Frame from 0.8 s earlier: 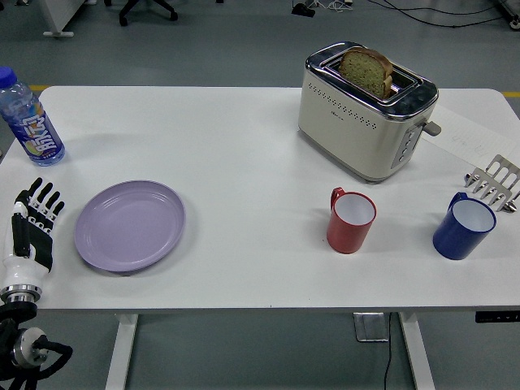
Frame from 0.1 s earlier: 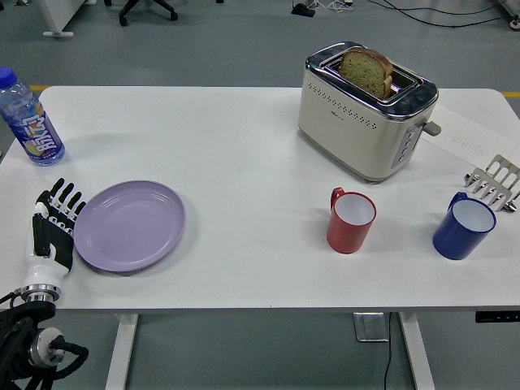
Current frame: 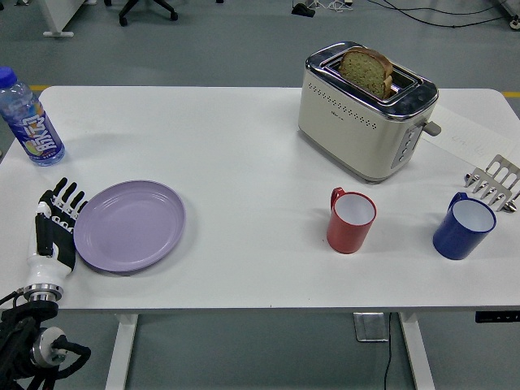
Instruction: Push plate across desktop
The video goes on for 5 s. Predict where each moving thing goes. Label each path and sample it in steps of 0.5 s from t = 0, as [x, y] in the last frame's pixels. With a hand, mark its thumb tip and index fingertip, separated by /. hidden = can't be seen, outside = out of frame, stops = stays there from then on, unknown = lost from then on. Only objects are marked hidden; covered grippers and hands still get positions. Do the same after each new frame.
purple plate: [130, 226] [141, 225] [154, 227] [172, 229] [189, 232] [204, 236] [214, 240] [227, 245] [240, 249] [249, 254] [251, 254]
black and white robot hand: [49, 193]/[65, 180] [63, 191]/[80, 178] [78, 191]/[94, 178] [97, 192]/[115, 179] [116, 192]/[134, 179] [132, 190]/[150, 177] [144, 191]/[162, 178] [158, 193]/[176, 180] [173, 193]/[191, 181] [182, 195]/[201, 183] [149, 175]/[167, 162]

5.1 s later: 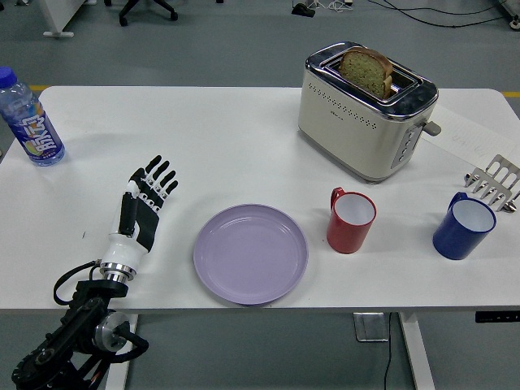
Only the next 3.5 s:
black and white robot hand: [141, 171]/[158, 157] [75, 158]/[95, 145] [8, 163]/[30, 151] [2, 167]/[13, 156] [0, 170]/[6, 159] [0, 173]/[5, 162] [0, 176]/[9, 166] [0, 179]/[2, 167]

